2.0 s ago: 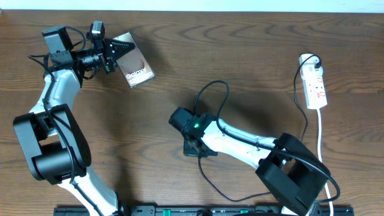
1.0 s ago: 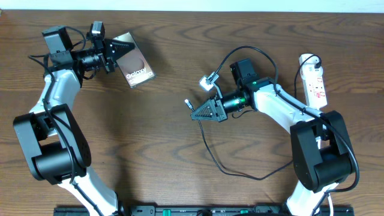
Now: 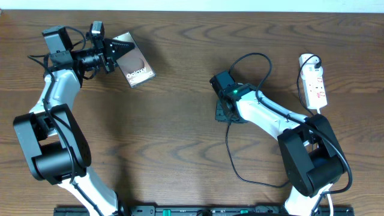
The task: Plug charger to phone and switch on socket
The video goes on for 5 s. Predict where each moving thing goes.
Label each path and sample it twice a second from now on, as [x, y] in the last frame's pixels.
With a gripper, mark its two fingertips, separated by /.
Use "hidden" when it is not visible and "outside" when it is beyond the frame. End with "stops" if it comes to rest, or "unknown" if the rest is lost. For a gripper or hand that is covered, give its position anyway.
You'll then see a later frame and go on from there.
Galaxy smartphone: [133, 60] [133, 60] [133, 60] [135, 59] [136, 55] [136, 53] [136, 52] stops
black charger cable: [289, 182] [286, 179] [277, 168] [265, 162] [253, 154] [250, 152] [249, 152] [248, 152] [247, 151] stops
robot's left gripper: [134, 47]/[134, 46] [134, 47]/[134, 46] [134, 47]/[134, 46] [137, 47]/[137, 46] [137, 41]/[137, 40] [137, 39]/[137, 38] [137, 39]/[137, 38] stops
robot's right gripper: [224, 115]/[234, 116] [224, 114]/[224, 114] [179, 117]/[179, 117] [169, 105]/[169, 105] [160, 94]/[160, 94] [155, 91]/[155, 91] [154, 92]/[154, 92] [154, 97]/[154, 97] [153, 93]/[153, 93] [155, 85]/[155, 85] [155, 85]/[155, 85]

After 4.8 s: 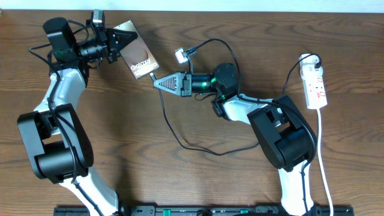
Galaxy smartphone: [136, 50] [139, 50] [140, 50] [141, 51] [143, 51] [144, 51] [145, 51] [146, 51] [146, 51] stops
robot's left gripper: [137, 36]/[137, 36] [141, 36]/[141, 36] [141, 37]/[141, 37] [143, 37]/[143, 37] [147, 38]/[147, 37] [149, 38]/[149, 37] [150, 38]/[150, 37] [150, 37]/[150, 37] [154, 38]/[154, 38] [156, 40]/[156, 39] [151, 41]/[151, 41]
robot's right gripper: [155, 84]/[155, 84] [154, 85]/[154, 85] [154, 87]/[154, 87] [154, 87]/[154, 87] [156, 88]/[156, 88] [158, 88]/[158, 88] [158, 87]/[158, 87] [158, 85]/[158, 85] [159, 82]/[159, 82] [161, 76]/[161, 77] [164, 70]/[165, 72]

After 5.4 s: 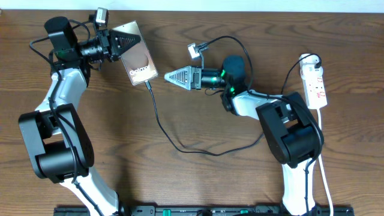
Galaxy smartphone: [136, 53] [136, 53] [136, 53] [138, 65] [138, 67] [144, 89] [147, 107] [146, 115] [143, 119] [139, 124] [138, 126]
black charger cable: [244, 148] [244, 148] [244, 148] [247, 152] [247, 152] [254, 162] [258, 168] stops
robot's left gripper: [140, 39]/[140, 39] [140, 39]/[140, 39] [140, 39]/[140, 39] [143, 52]/[143, 52] [143, 53]/[143, 53] [148, 74]/[148, 74] [146, 100]/[146, 99] [144, 106]/[147, 102] [142, 108]/[151, 97] [136, 115]/[148, 101] [134, 121]/[147, 106]
robot's right gripper: [166, 77]/[168, 76] [195, 61]/[201, 62] [209, 50]/[230, 56] [221, 65]/[246, 65] [212, 70]/[237, 68] [204, 74]/[229, 71] [203, 75]/[228, 71] [200, 76]/[226, 72] [199, 77]/[225, 73] [198, 78]/[223, 74] [195, 82]/[220, 78]

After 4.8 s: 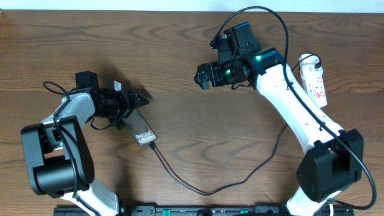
Galaxy smartphone: [138, 125] [140, 128] [142, 132] stops
black charger cable: [259, 168] [262, 170] [267, 172] stops
robot's left gripper: [134, 119]/[147, 104] [133, 126]/[147, 110] [133, 136]/[147, 118] [131, 143]/[146, 125] [115, 146]/[135, 131] [100, 95]/[123, 84] [129, 67]/[158, 68] [129, 66]/[158, 67] [129, 72]/[157, 73] stops
robot's right gripper: [196, 80]/[221, 75] [194, 83]/[220, 78] [194, 81]/[219, 76] [193, 80]/[219, 75] [195, 79]/[221, 74] [195, 79]/[221, 73] [242, 37]/[272, 39] [351, 47]/[378, 58] [314, 67]/[333, 73] [303, 72]/[320, 78] [302, 74]/[320, 79]

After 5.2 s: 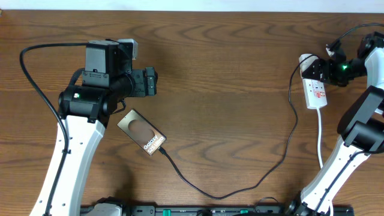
robot's left gripper: [128, 74]/[157, 75] [128, 74]/[157, 75] [128, 74]/[157, 75] [128, 74]/[157, 75] [128, 74]/[157, 75] [128, 74]/[157, 75] [122, 78]/[152, 81] [98, 101]/[131, 105] [101, 119]/[130, 120] stops
robot's right gripper: [302, 76]/[320, 81] [295, 74]/[309, 82] [292, 74]/[307, 85] [334, 69]/[364, 83] [347, 60]/[381, 77] stops

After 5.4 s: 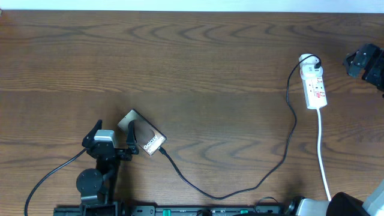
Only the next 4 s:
robot's right gripper: [346, 59]/[380, 76] [346, 59]/[380, 76] [346, 59]/[380, 76] [349, 57]/[383, 74] [329, 41]/[366, 51] [315, 33]/[352, 39] [289, 42]/[330, 38] [273, 98]/[308, 93] [272, 124]/[306, 119]

